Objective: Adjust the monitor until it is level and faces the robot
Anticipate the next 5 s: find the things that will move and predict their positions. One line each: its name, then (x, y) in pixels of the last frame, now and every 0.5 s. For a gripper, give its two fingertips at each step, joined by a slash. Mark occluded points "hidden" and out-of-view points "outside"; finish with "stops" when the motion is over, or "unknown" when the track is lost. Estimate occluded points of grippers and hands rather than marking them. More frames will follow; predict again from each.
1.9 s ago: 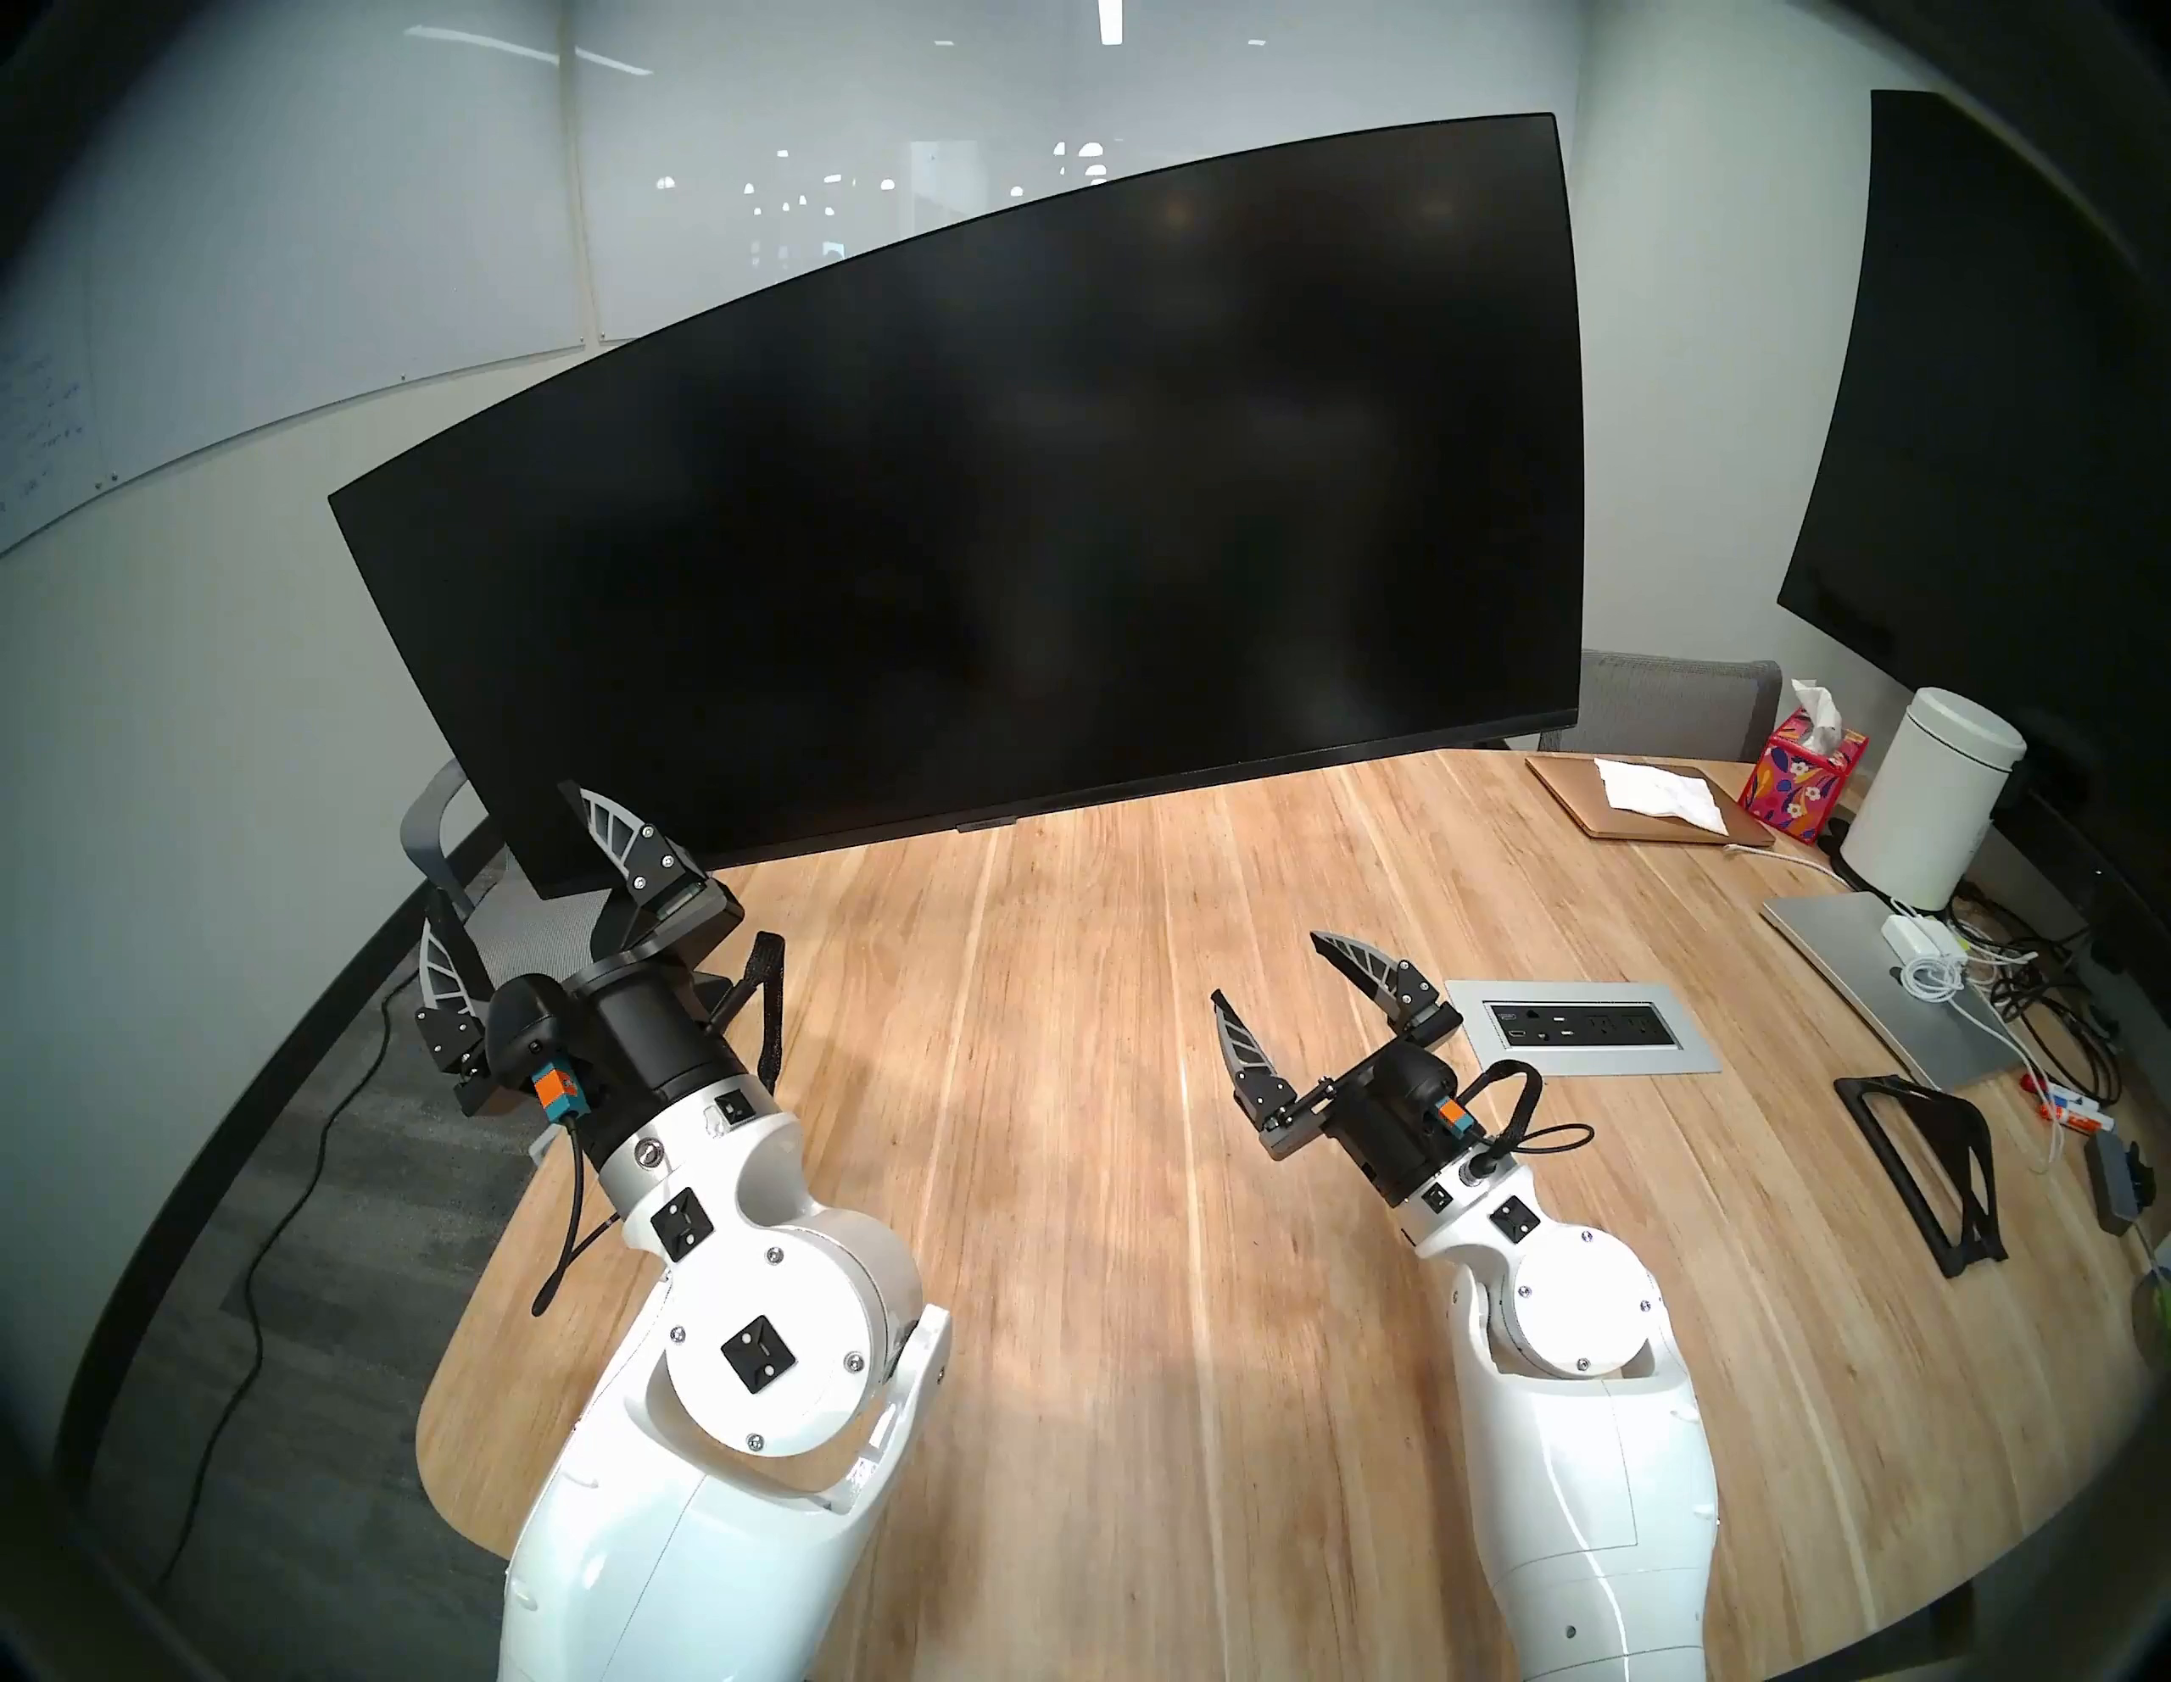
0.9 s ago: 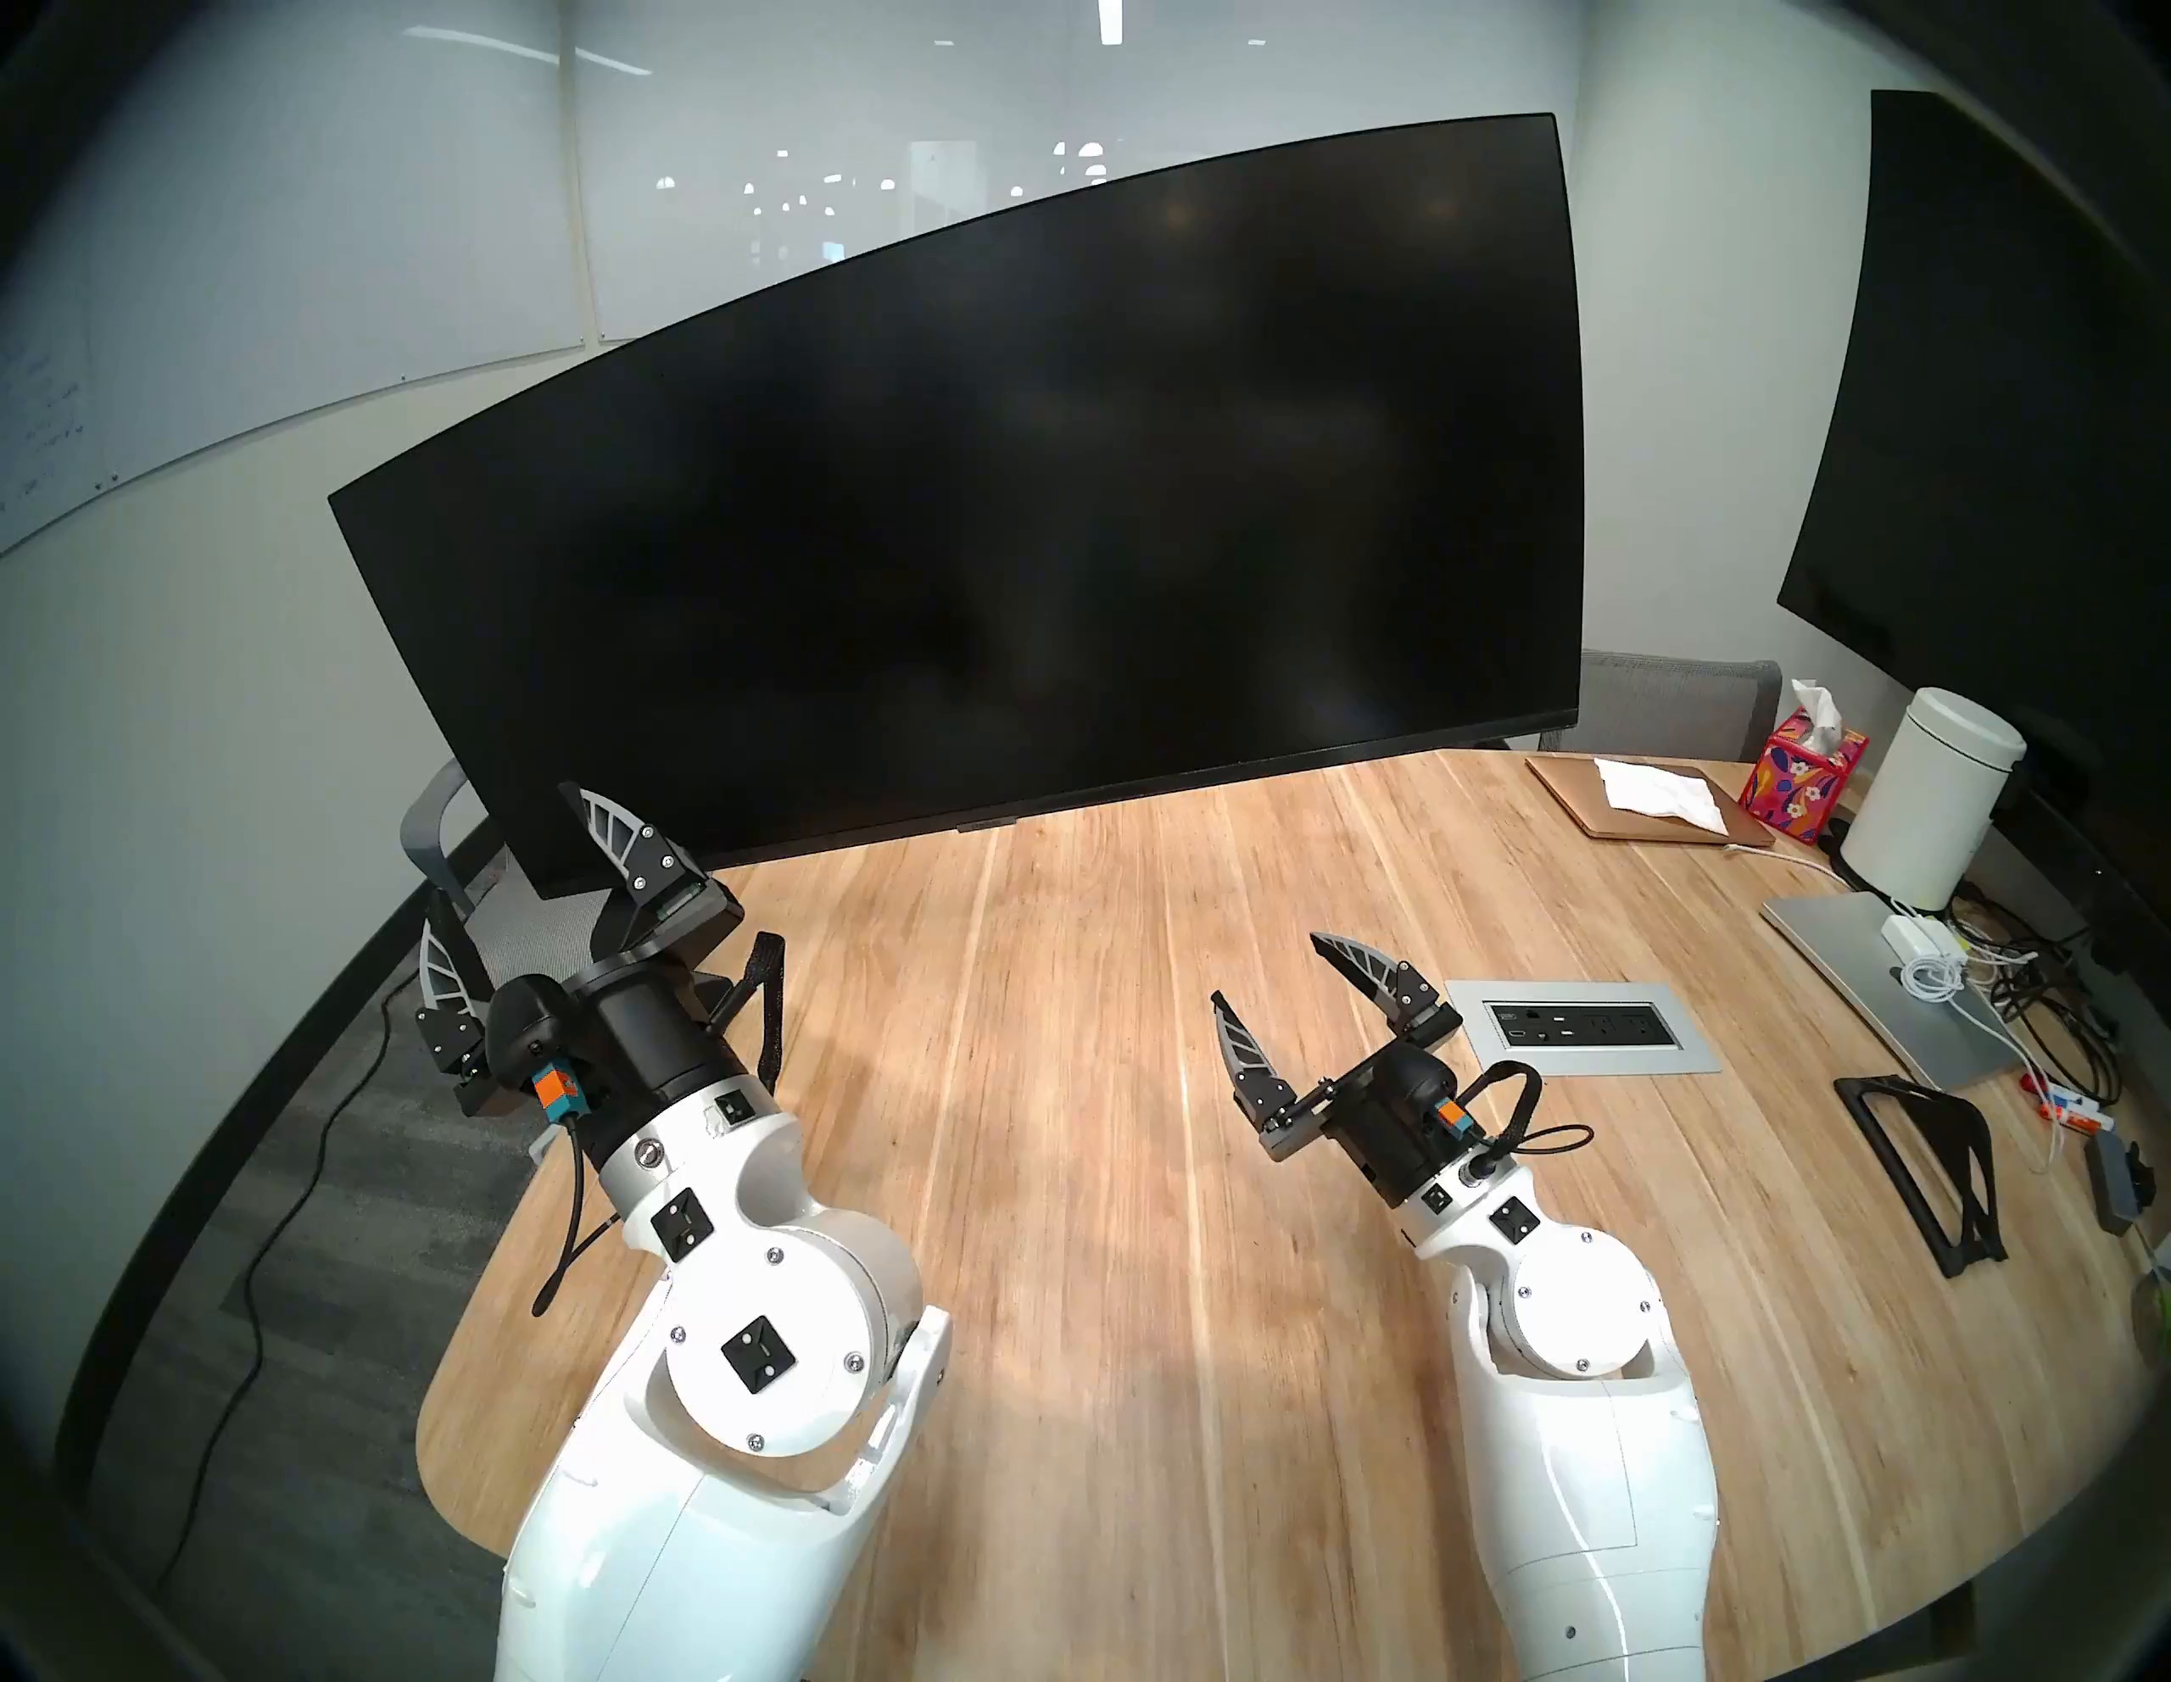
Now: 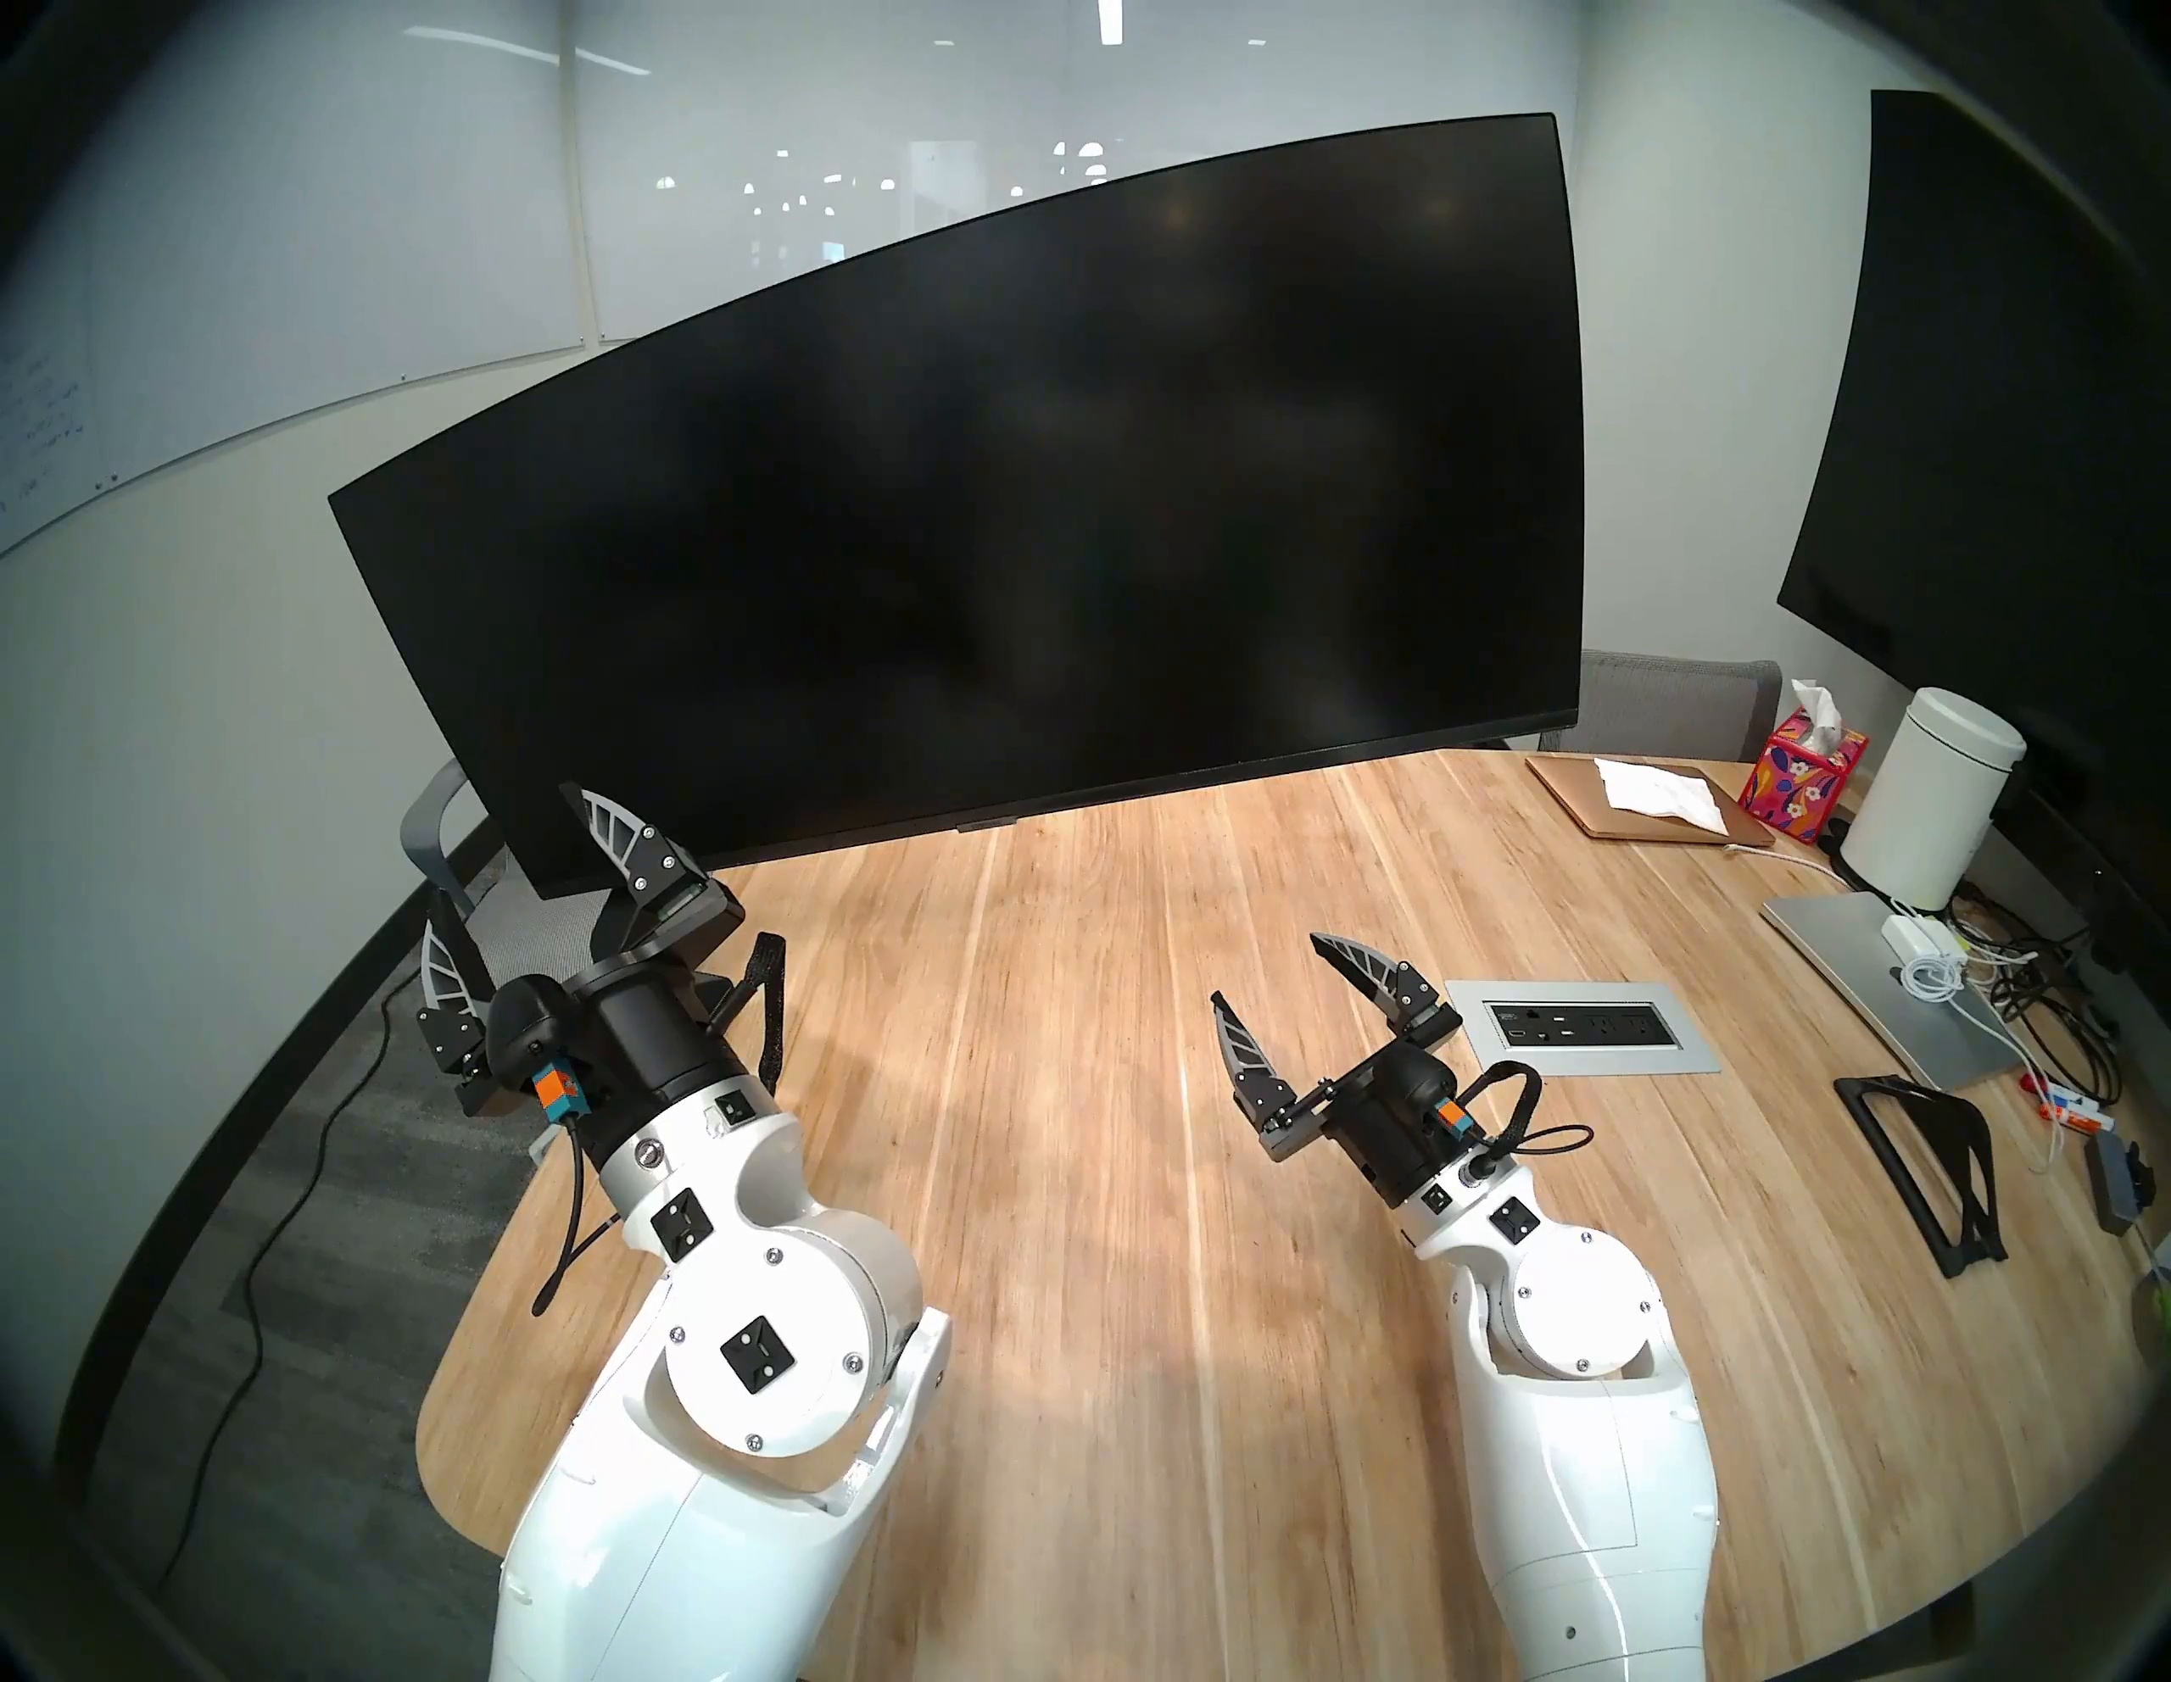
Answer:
robot's left gripper: (444, 889)/(565, 788) (451, 900)/(571, 799) (448, 928)/(563, 820) (449, 951)/(559, 837) (454, 980)/(557, 860) (428, 992)/(533, 864) (406, 1075)/(493, 967) (344, 1073)/(409, 972) (332, 1059)/(400, 961) (331, 1064)/(396, 967) (355, 1054)/(425, 966)

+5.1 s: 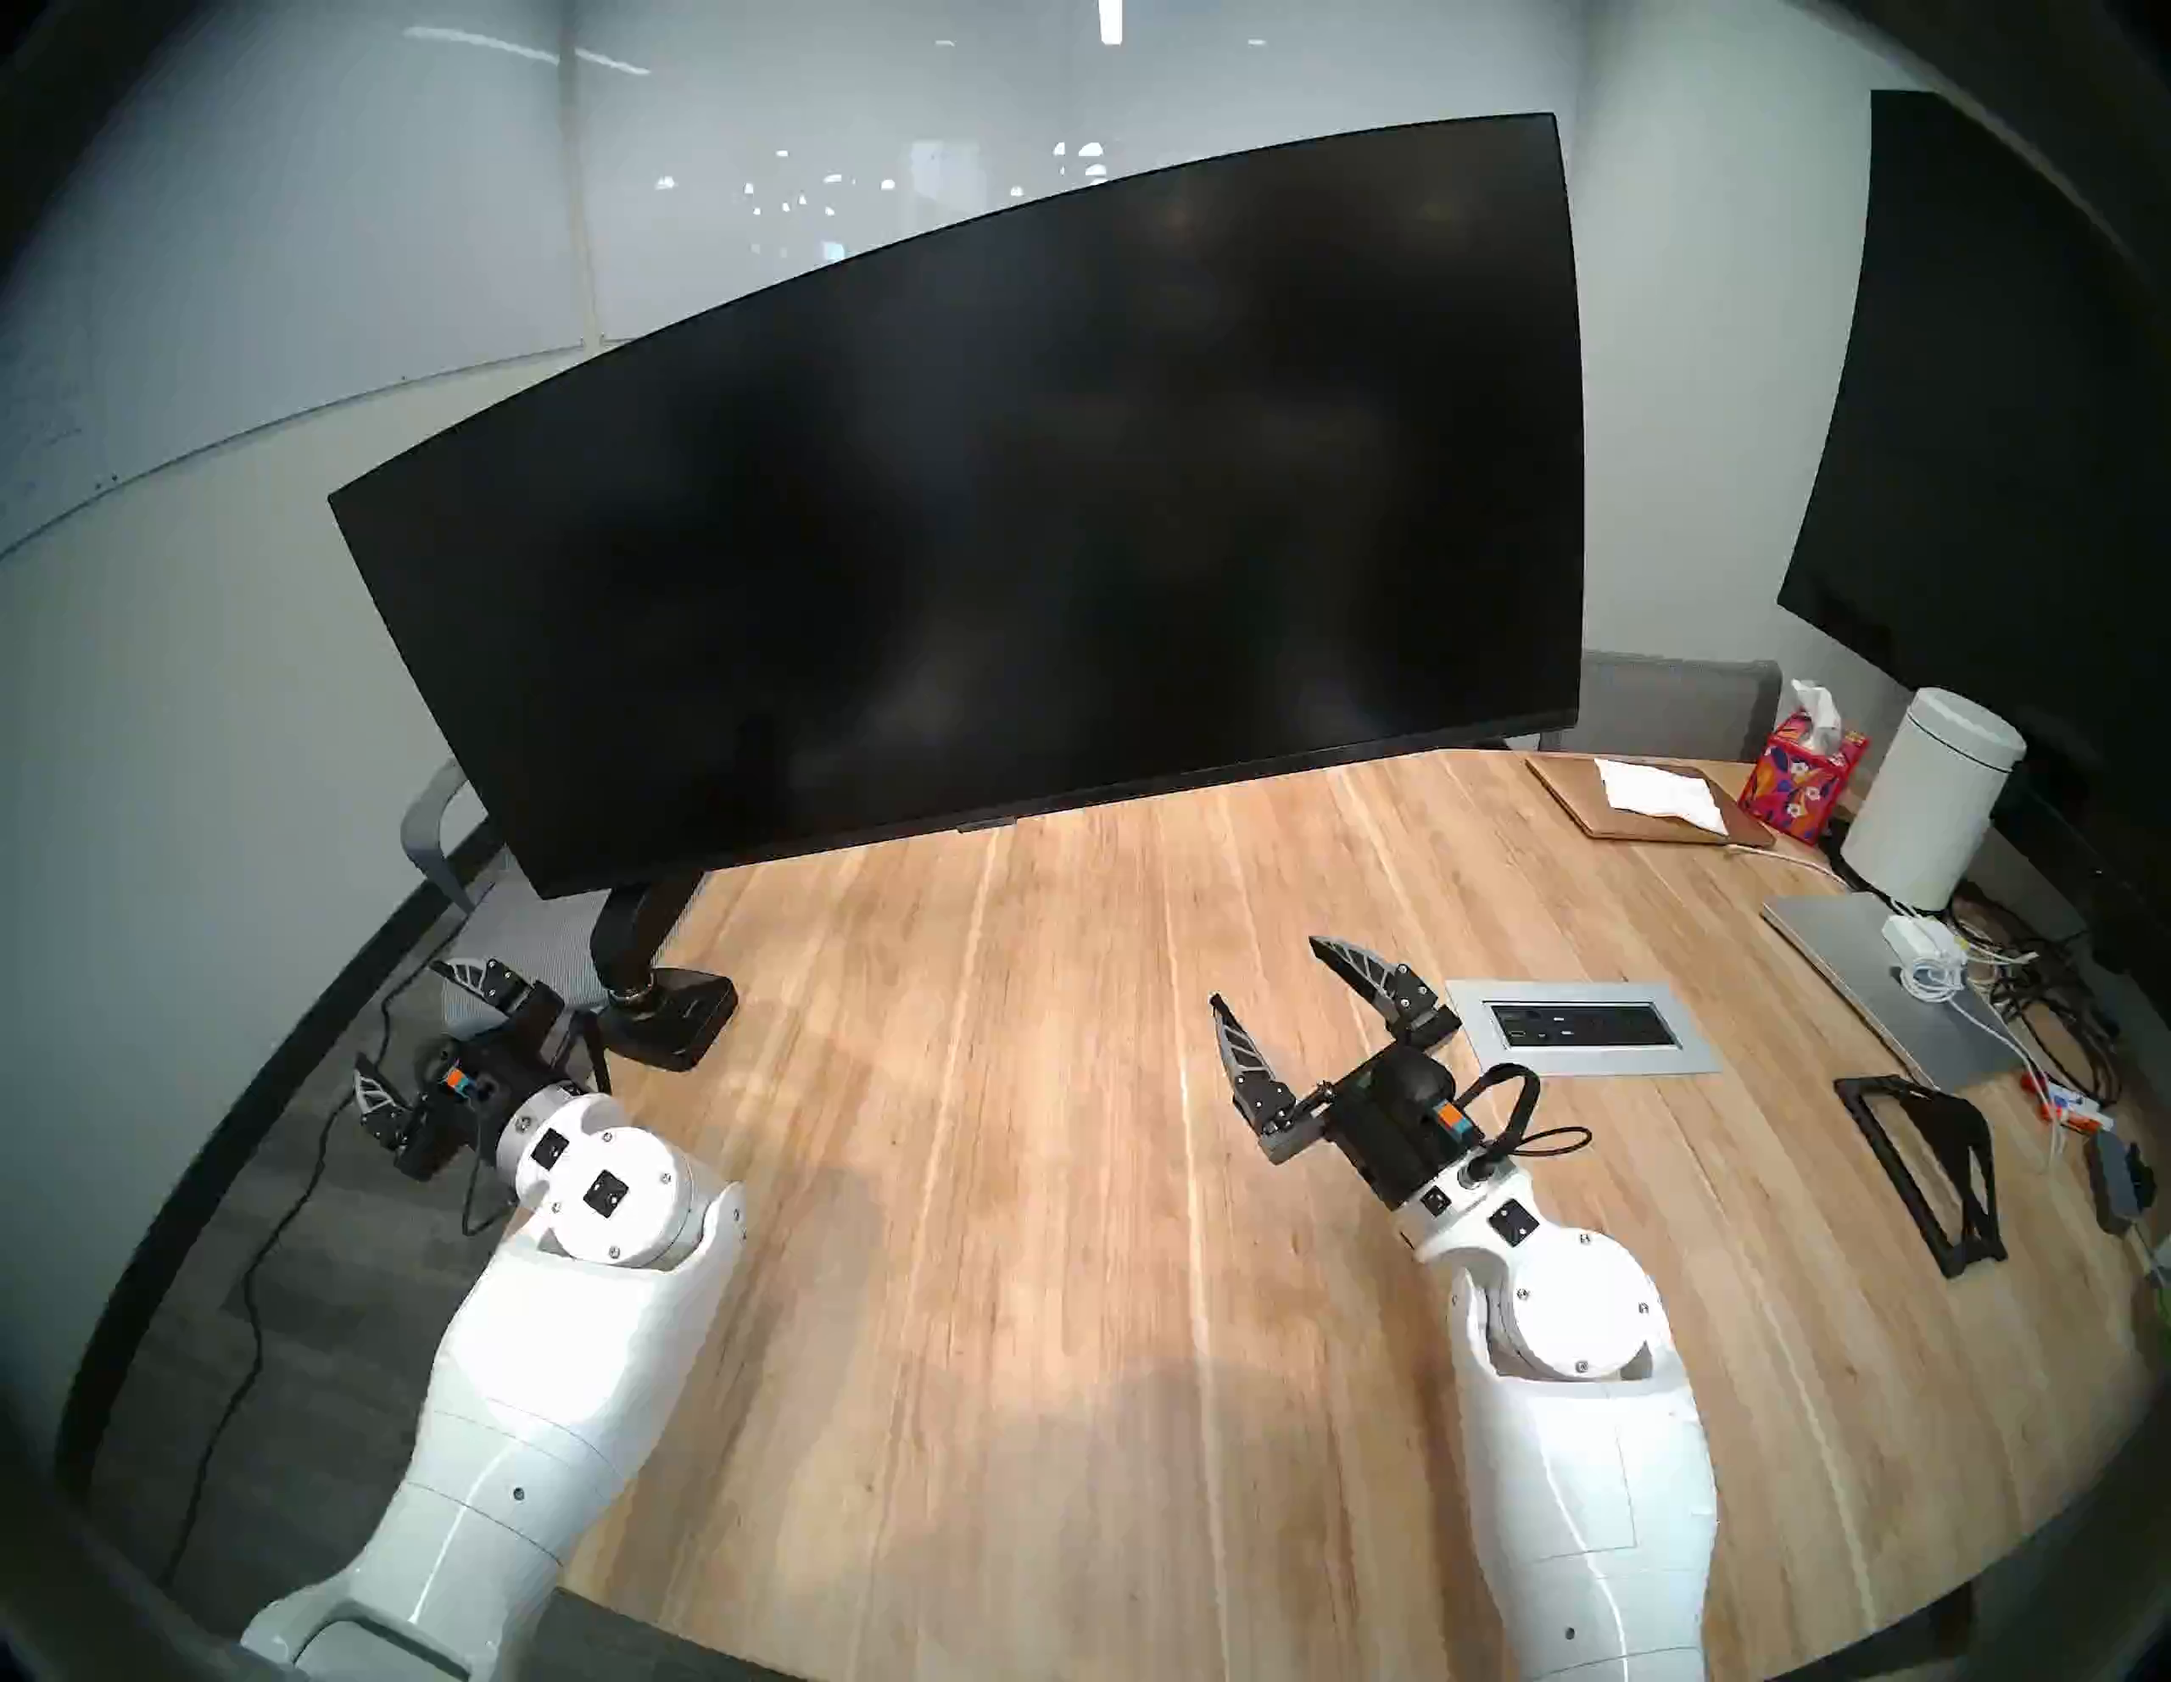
robot's left gripper: (359, 1053)/(430, 965) (371, 1044)/(439, 958) (381, 1033)/(446, 948) (406, 1018)/(471, 937) (419, 1021)/(479, 939) (430, 1017)/(494, 939) (447, 1007)/(515, 936) (452, 989)/(518, 919) (461, 1003)/(523, 931) (453, 989)/(516, 922) (462, 968)/(524, 909)

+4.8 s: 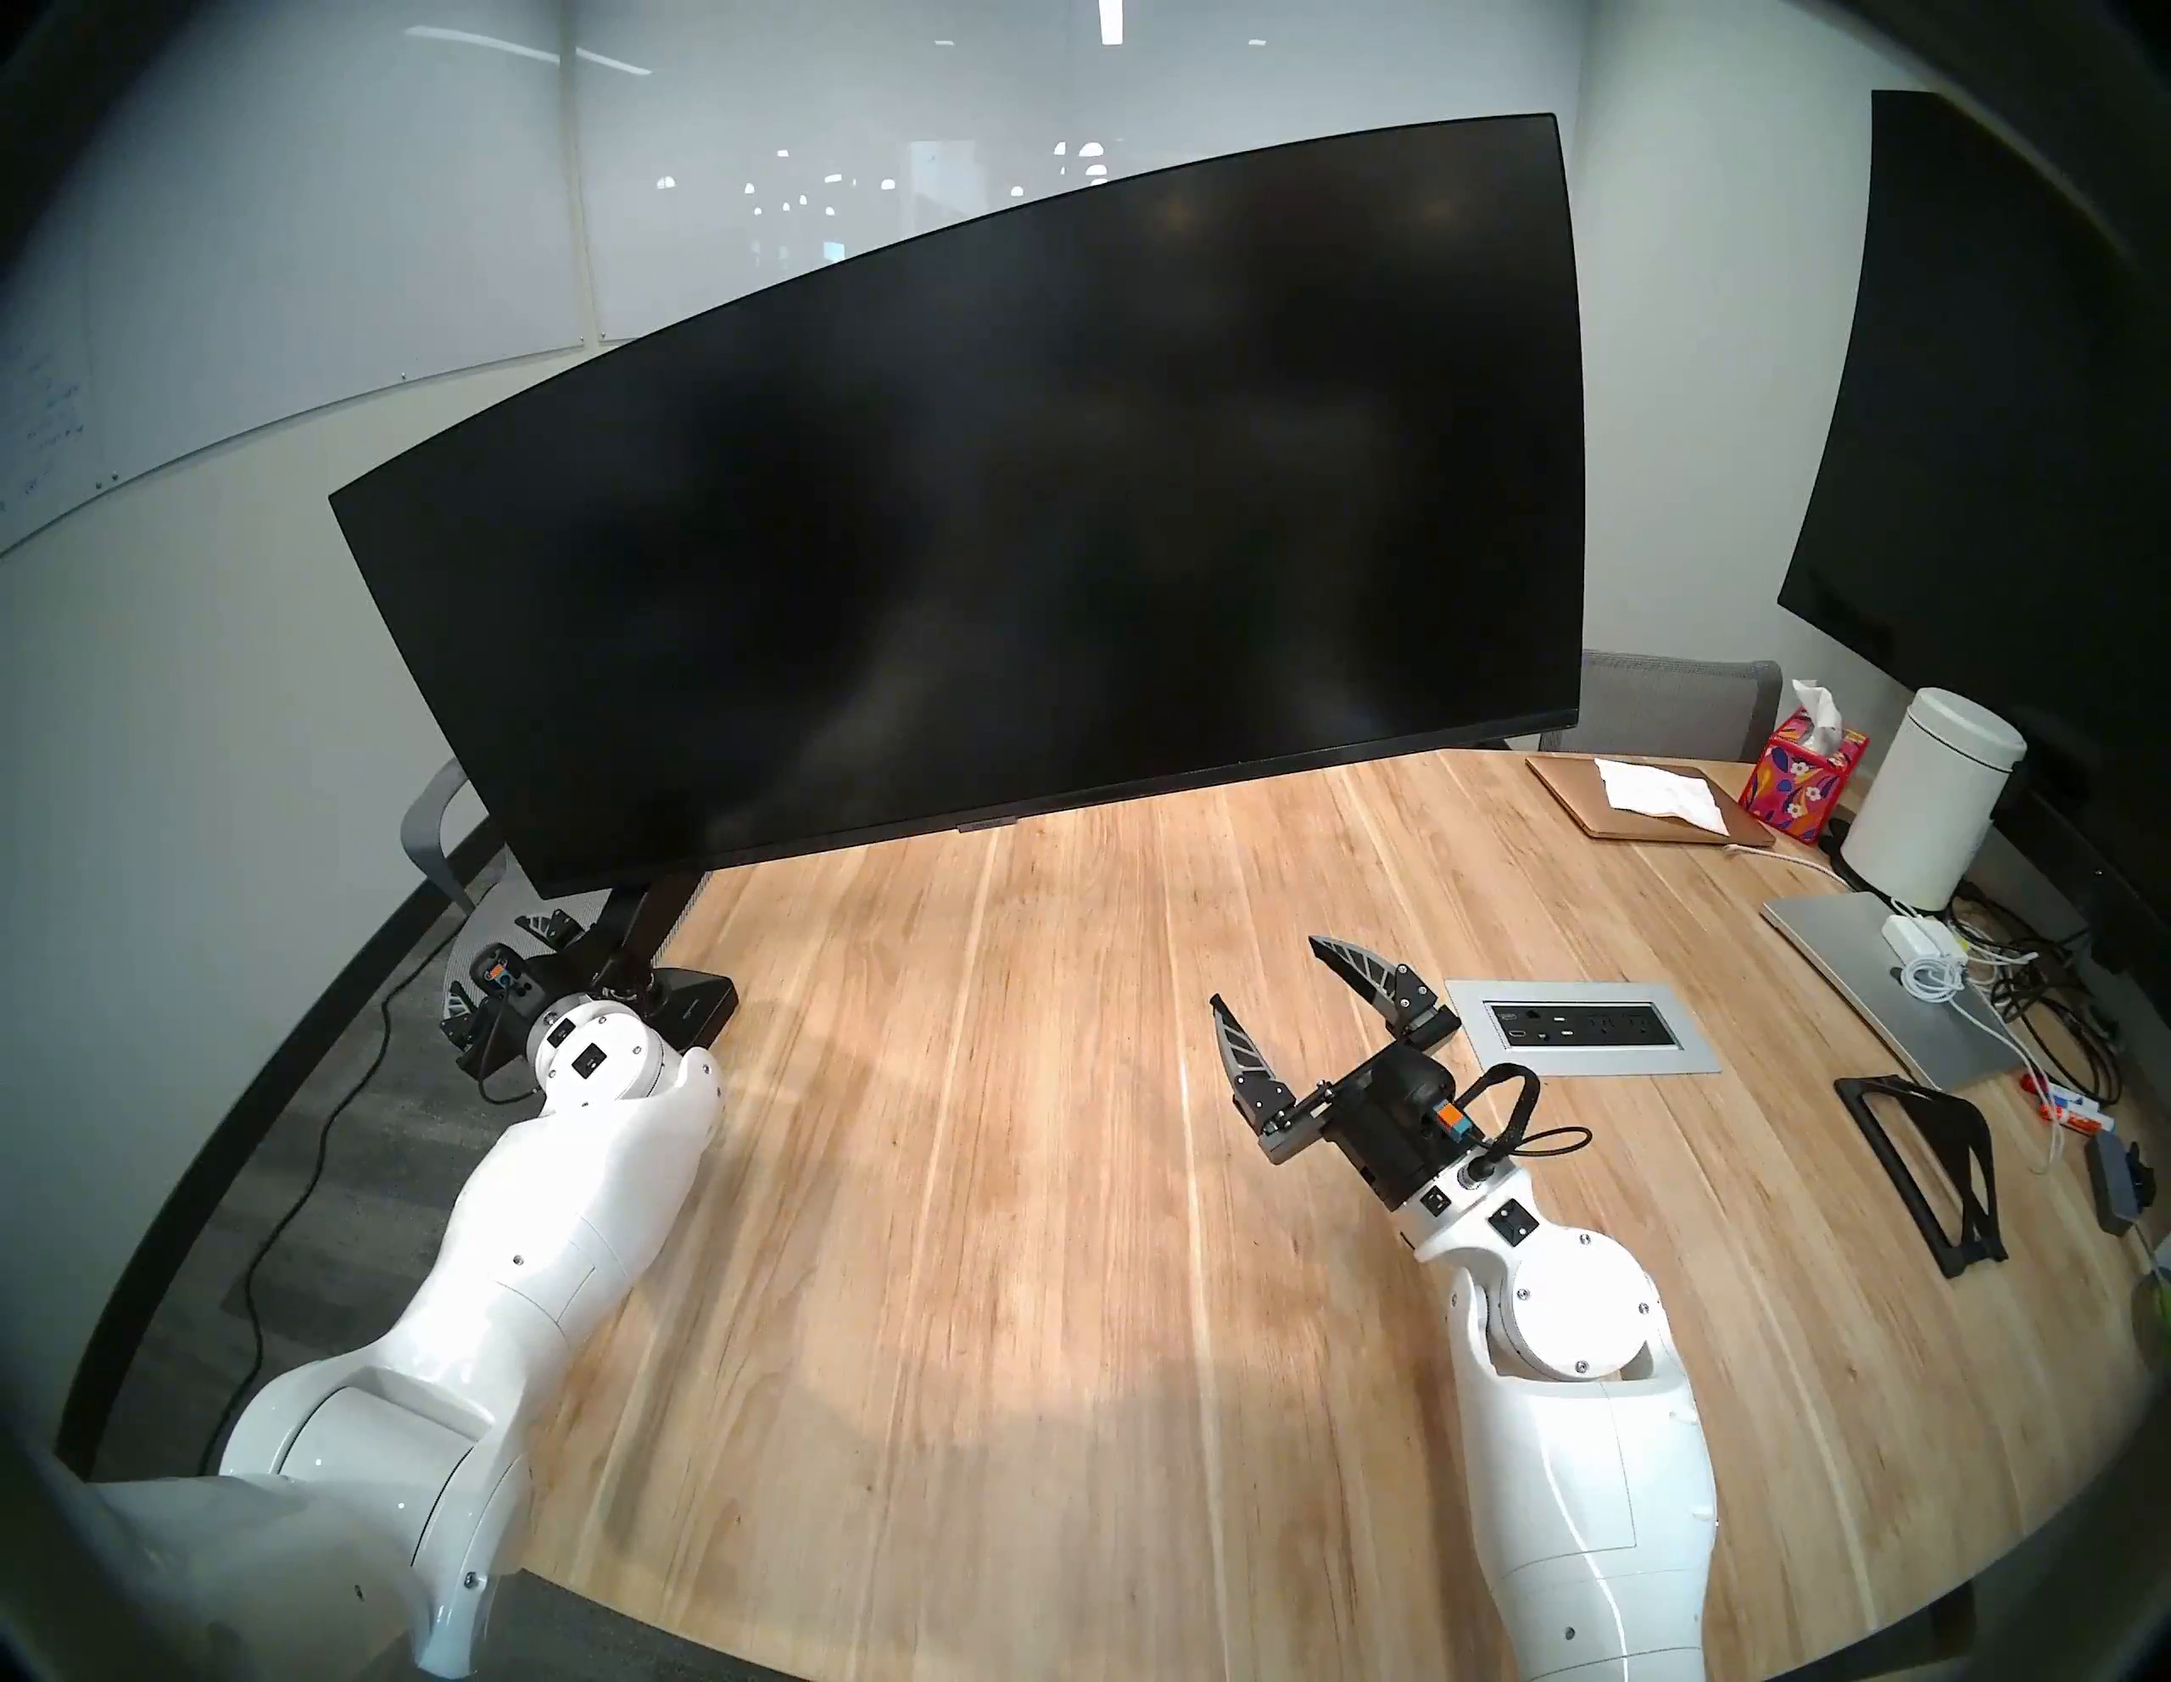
robot's left gripper: (455, 980)/(518, 918) (469, 965)/(531, 905) (473, 967)/(534, 907) (477, 964)/(536, 904) (478, 955)/(538, 898) (476, 942)/(539, 890) (472, 934)/(538, 885) (469, 928)/(536, 880) (468, 924)/(534, 875) (465, 920)/(530, 870) (460, 911)/(525, 861)

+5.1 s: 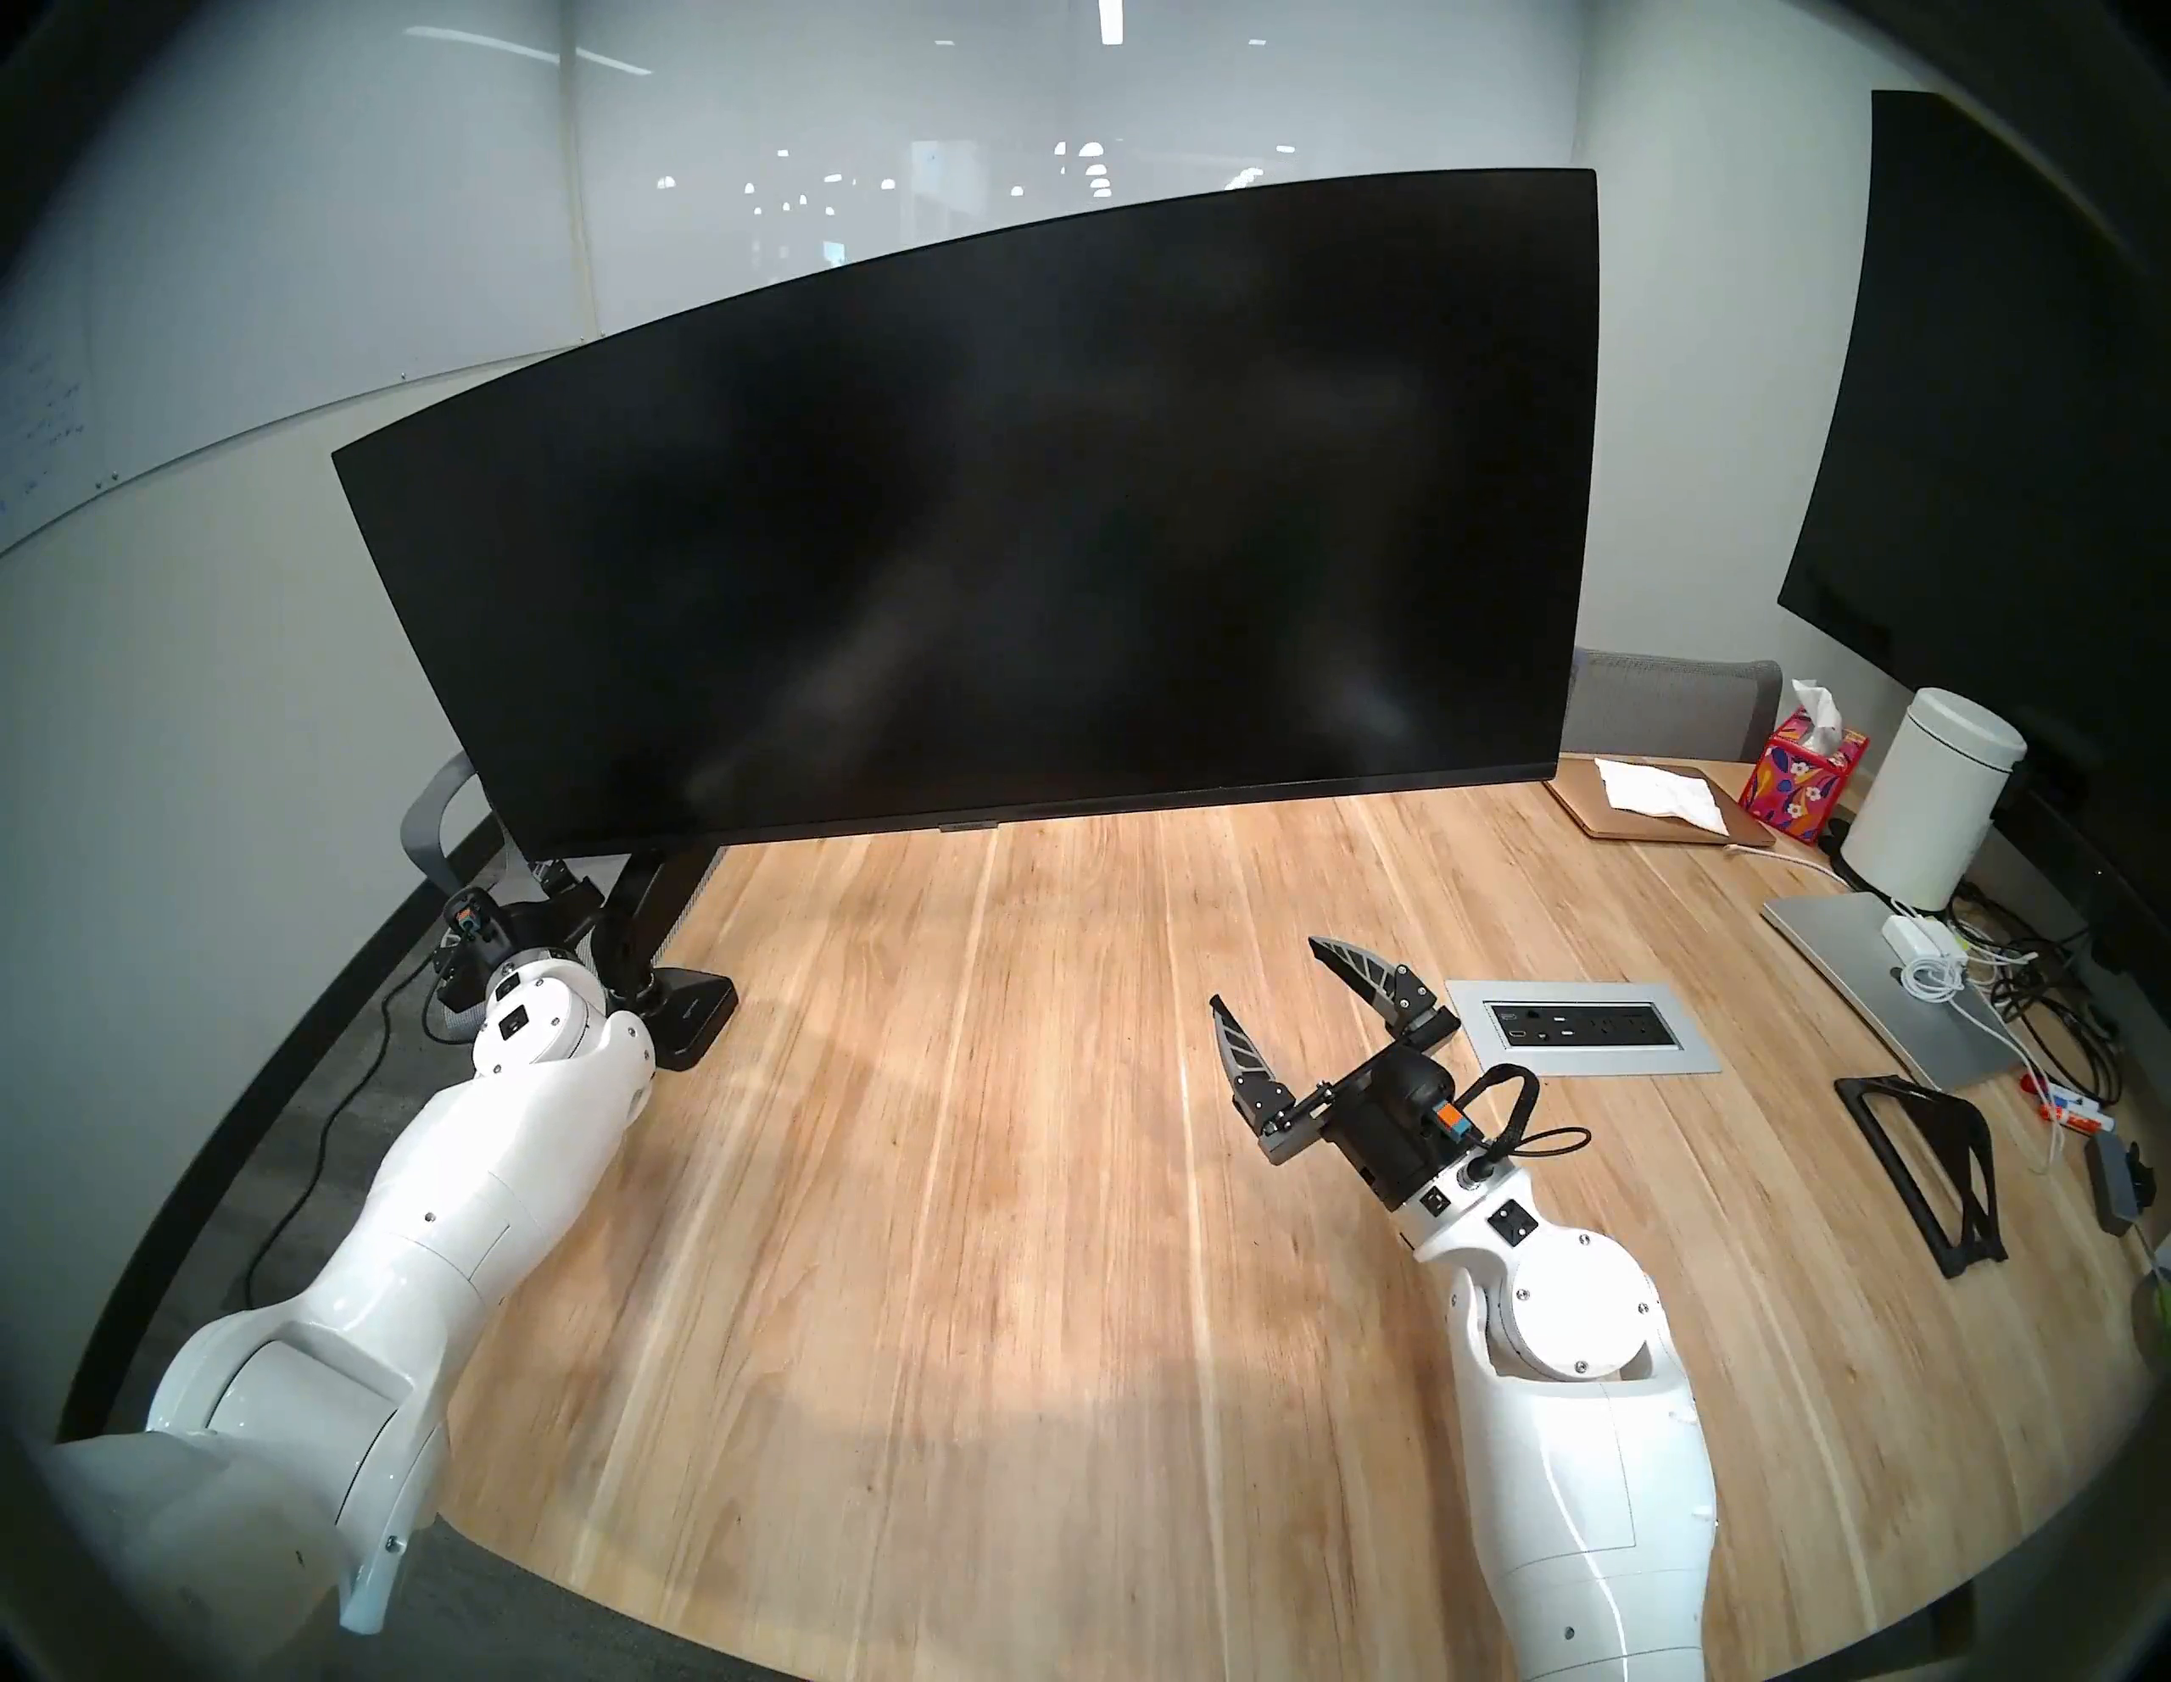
robot's left gripper: (461, 905)/(526, 855) (466, 888)/(531, 838) (467, 885)/(532, 836) (463, 880)/(529, 831) (454, 871)/(519, 821) (450, 865)/(515, 815) (443, 858)/(508, 806) (437, 850)/(501, 799) (436, 849)/(500, 796) stops

